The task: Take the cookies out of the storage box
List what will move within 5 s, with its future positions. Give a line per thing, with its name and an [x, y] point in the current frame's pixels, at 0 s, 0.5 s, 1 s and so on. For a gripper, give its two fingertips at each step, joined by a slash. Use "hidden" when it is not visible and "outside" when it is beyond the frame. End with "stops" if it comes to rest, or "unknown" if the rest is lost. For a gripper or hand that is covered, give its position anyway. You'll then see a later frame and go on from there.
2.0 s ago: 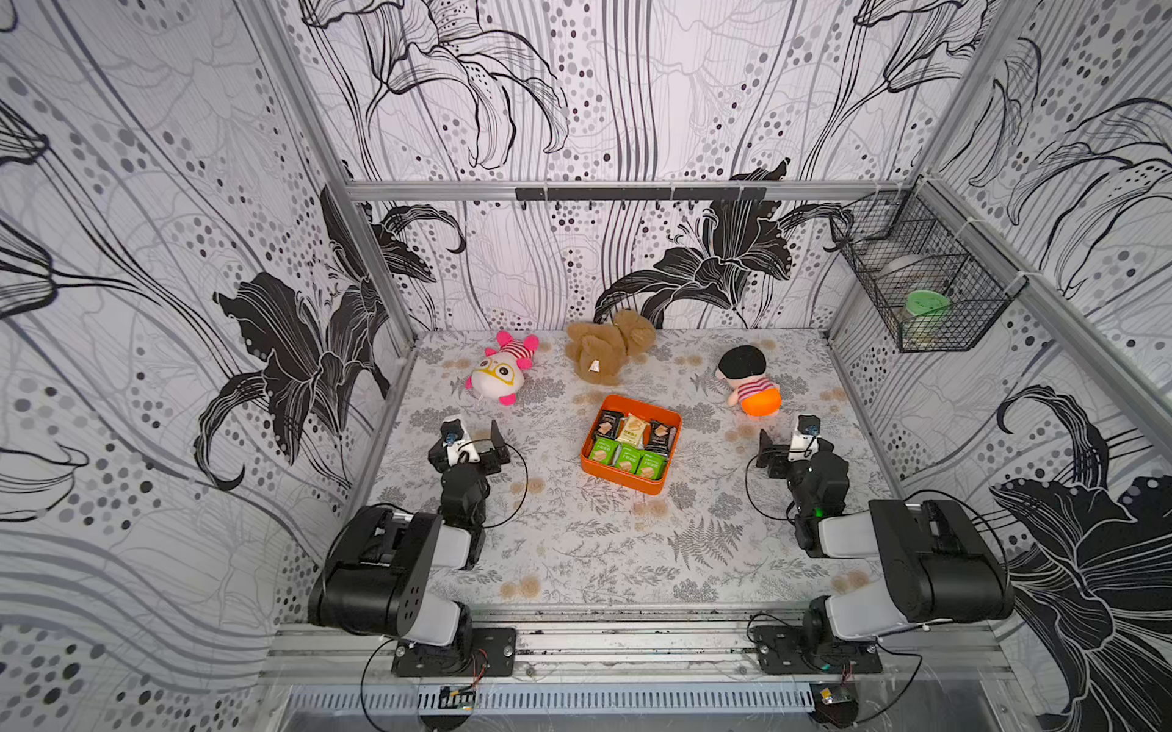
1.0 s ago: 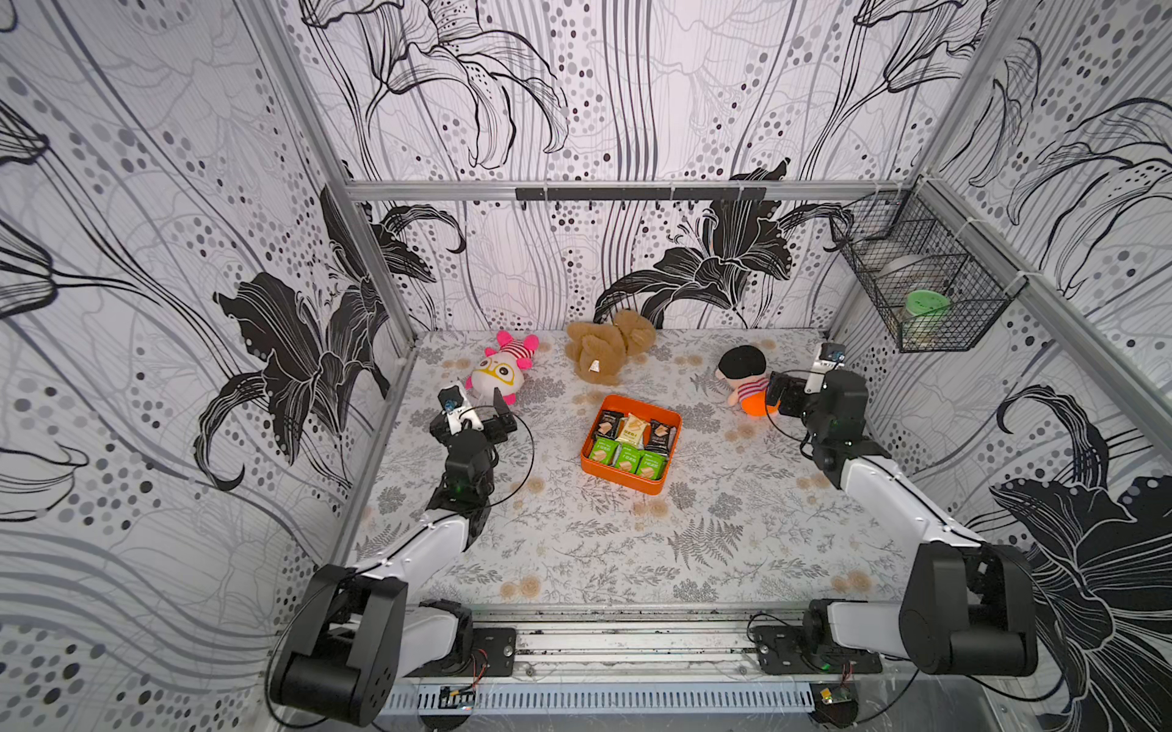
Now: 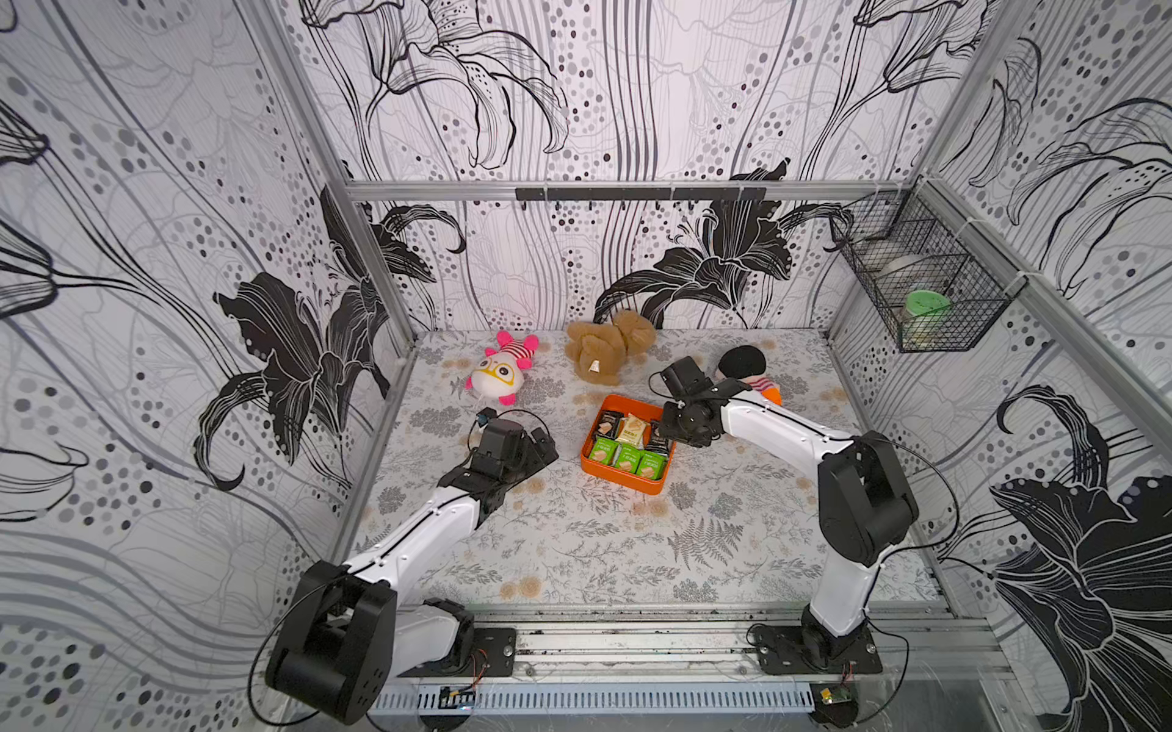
orange storage box: [632, 443] [631, 445] [629, 457] [622, 486] stops
black cookie packet: [659, 436] [658, 437] [651, 443] [643, 464] stops
green cookie packet: [650, 467] [651, 468] [653, 474] [651, 496] stops
pale yellow cookie packet: [632, 432] [631, 434] [624, 444] [614, 471] stops
robot's left gripper: [517, 464]/[553, 442] [505, 474]/[542, 451] [509, 477]/[546, 455] [515, 481]/[551, 458] [526, 482]/[560, 459] [541, 485]/[573, 463] stops
robot's right gripper: [665, 427]/[682, 432] [673, 435]/[681, 437] [670, 434]/[671, 434] [655, 461]/[657, 460] [638, 455]/[653, 451] [625, 458]/[646, 453] [628, 462]/[648, 456] [629, 467]/[649, 461] [627, 467]/[648, 461] [630, 467]/[646, 462] [624, 459]/[641, 455]

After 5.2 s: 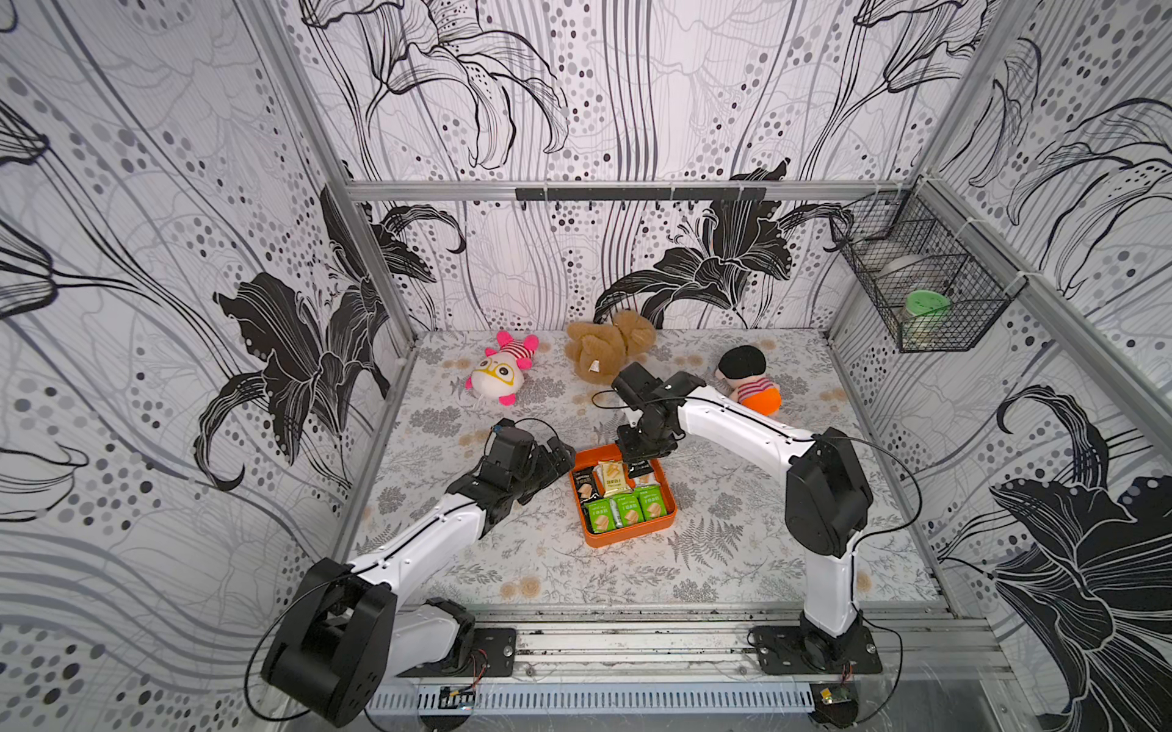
black cookie packet: [639, 461] [678, 428] [683, 425] [679, 421] [679, 421] hidden hidden hidden hidden hidden hidden
robot's left gripper: [543, 477]/[576, 453] [562, 472]/[596, 450] [557, 479]/[593, 458] [547, 481]/[583, 457] [546, 484]/[582, 461] [544, 493]/[580, 470] [536, 496]/[572, 473] stops
robot's right gripper: [624, 456]/[641, 452] [667, 423]/[685, 422] [675, 421]/[691, 419] [670, 418]/[692, 416] [670, 410]/[695, 408] [621, 450]/[644, 445] [628, 460]/[652, 455] stops

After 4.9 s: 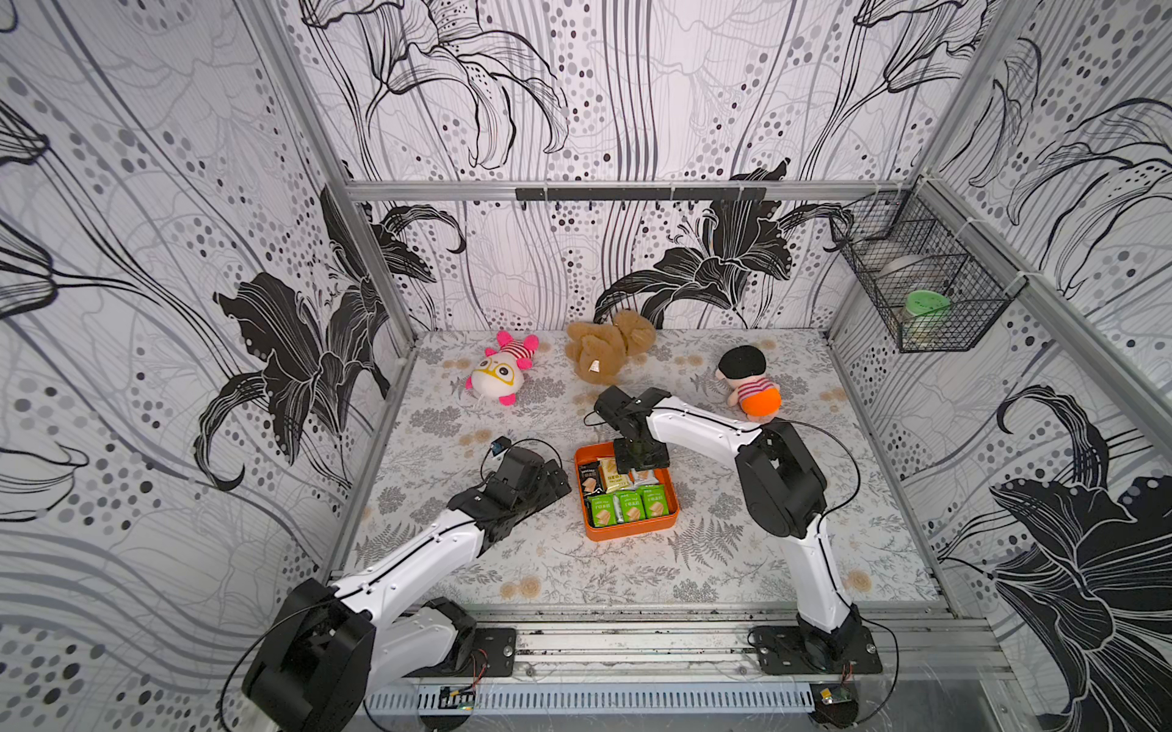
white cookie packet: [643, 470] [643, 470] [641, 470] [640, 462] [648, 450] [694, 427] [708, 419] [707, 417] [707, 417] hidden [707, 417]
robot's left gripper: [528, 498]/[567, 477] [528, 497]/[567, 476] [530, 496]/[568, 475] [541, 480]/[580, 461] [556, 462]/[594, 443] [560, 460]/[598, 441] [551, 484]/[589, 462] [546, 484]/[583, 460] [543, 486]/[580, 462] [551, 499]/[590, 480] [543, 514]/[581, 493]
robot's right gripper: [626, 466]/[652, 462] [627, 466]/[650, 463] [630, 465]/[648, 462] [623, 454]/[641, 452] [635, 440]/[653, 438] [689, 423]/[707, 422] [705, 408]/[722, 407] [698, 406]/[714, 404] [696, 411]/[721, 409] [661, 449]/[687, 446] [638, 488]/[665, 484]

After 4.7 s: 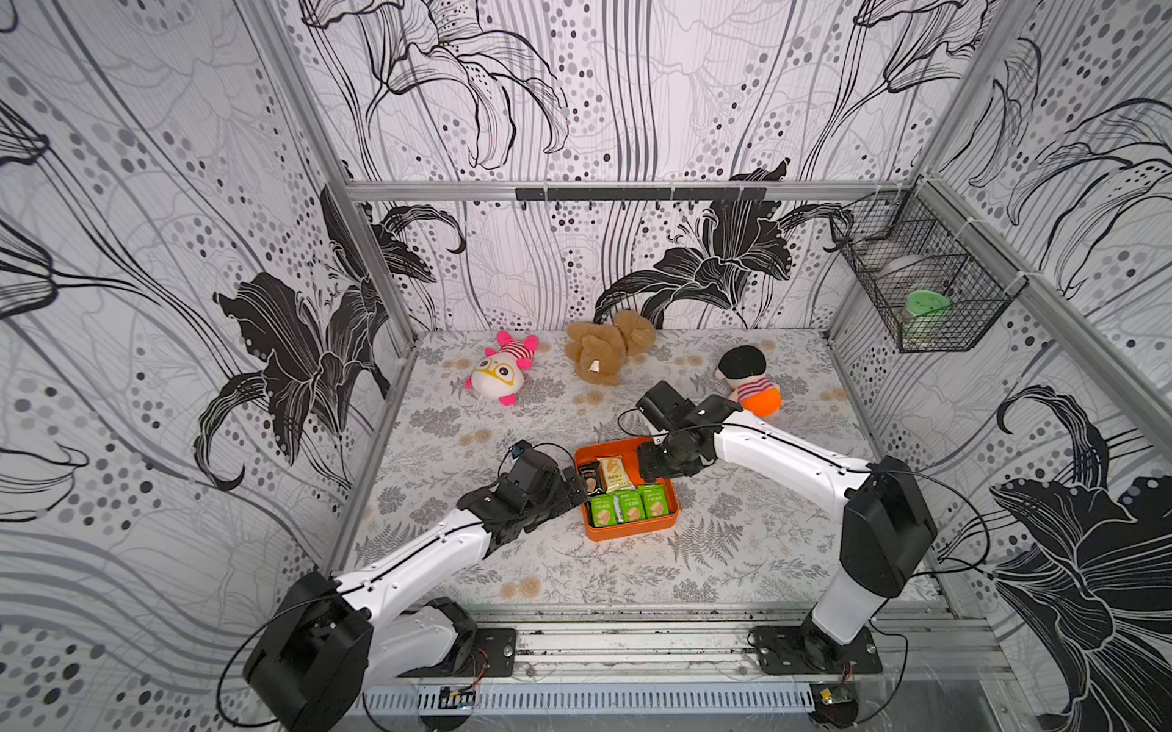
green cookie packet: [654, 500] [654, 500] [655, 501] [656, 500] [656, 500] [652, 488] [652, 460] [678, 445] [693, 442] [691, 447] [689, 453]
robot's left gripper: [548, 506]/[587, 486] [541, 517]/[579, 496] [538, 520]/[576, 499] [537, 520]/[575, 498] [537, 519]/[575, 497] [542, 507]/[580, 485] [553, 486]/[592, 466] [564, 478]/[604, 461] [564, 482]/[604, 464] [563, 484]/[602, 465] [559, 492]/[598, 473]
robot's right gripper: [641, 471]/[667, 466] [640, 491]/[666, 488] [642, 496]/[667, 493] [642, 501]/[667, 498] [645, 500]/[664, 497] [637, 482]/[656, 479] [633, 449]/[651, 447] [677, 425]/[695, 423] [680, 439]/[697, 437] stops

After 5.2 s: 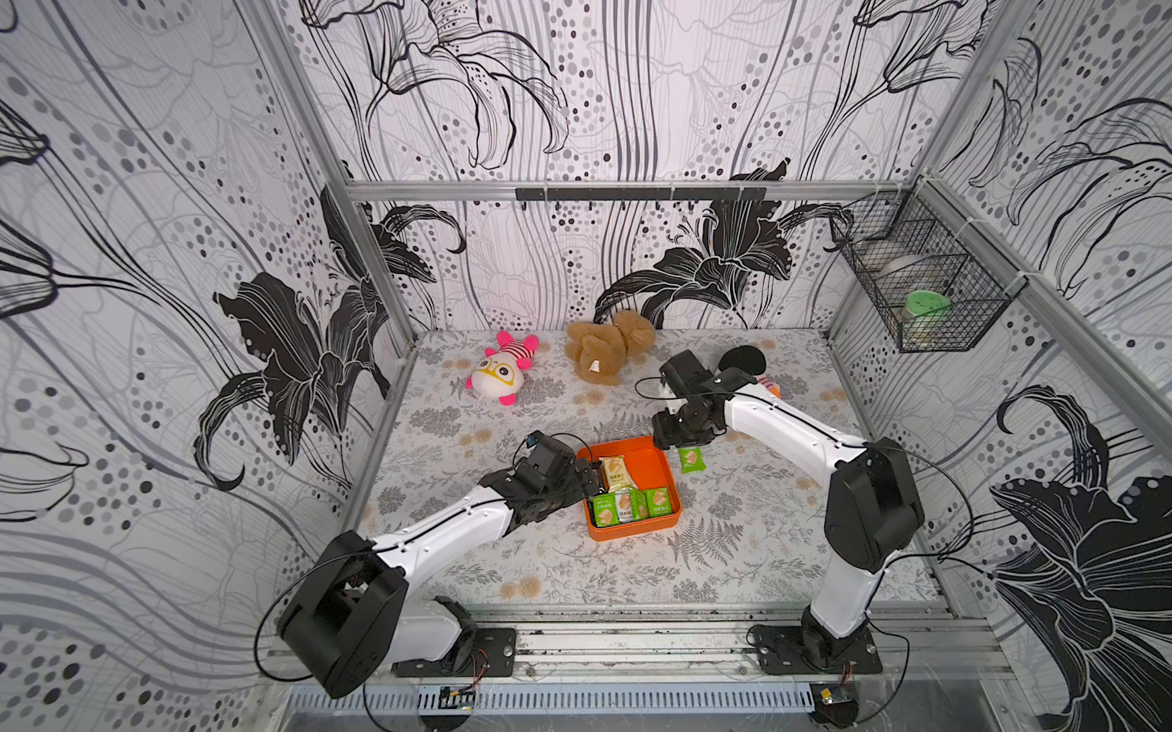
pale yellow cookie packet: [615, 474] [615, 474] [615, 474] [617, 474] [619, 474] [619, 464] [675, 439] [718, 442] stops
robot's left gripper: [557, 498]/[596, 480] [547, 506]/[586, 488] [524, 509]/[563, 487] [523, 508]/[561, 487] [523, 510]/[562, 489] [527, 500]/[565, 479] [550, 482]/[588, 462] [568, 479]/[606, 459] [559, 490]/[596, 467] [556, 493]/[592, 470] [548, 505]/[587, 484]
robot's right gripper: [655, 440]/[679, 437] [613, 464]/[640, 460] [602, 464]/[628, 459] [603, 466]/[626, 461] [605, 466]/[624, 463] [606, 455]/[625, 452] [655, 423]/[674, 423] [713, 432]/[731, 433] [707, 431]/[725, 431] [707, 430]/[731, 430] [650, 442]/[675, 439]

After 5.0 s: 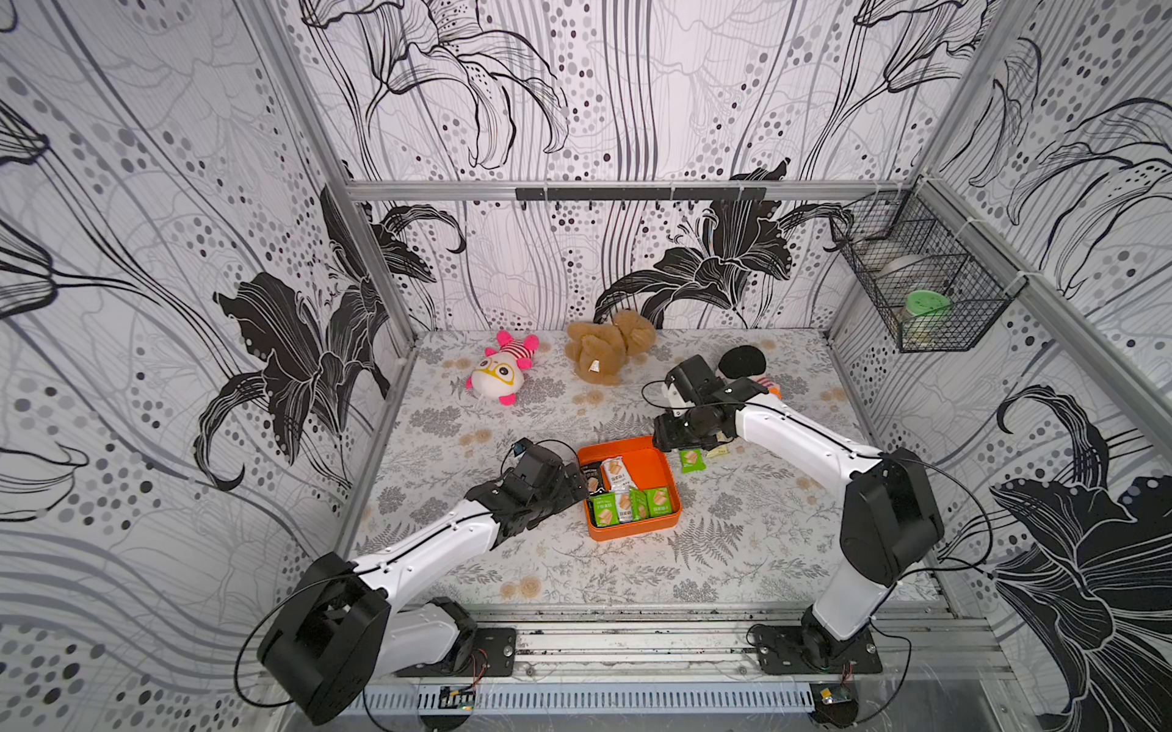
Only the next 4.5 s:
white cookie packet: [617, 476] [617, 476] [617, 476] [619, 476] [620, 476] [619, 465] [641, 457] [717, 465] [727, 481] [724, 486]
robot's left gripper: [549, 504]/[587, 483] [527, 510]/[564, 487] [527, 508]/[564, 485] [524, 510]/[560, 487] [520, 513]/[557, 489] [522, 512]/[558, 488] [537, 500]/[574, 478] [575, 478]/[614, 461] [581, 472]/[620, 455] [570, 486]/[609, 467]
robot's right gripper: [654, 440]/[679, 437] [610, 468]/[633, 462] [605, 468]/[629, 461] [603, 470]/[626, 463] [609, 471]/[626, 466] [607, 456]/[623, 451] [619, 439]/[637, 436] [712, 453]/[730, 453] [717, 471]/[735, 470] [713, 479]/[738, 477]

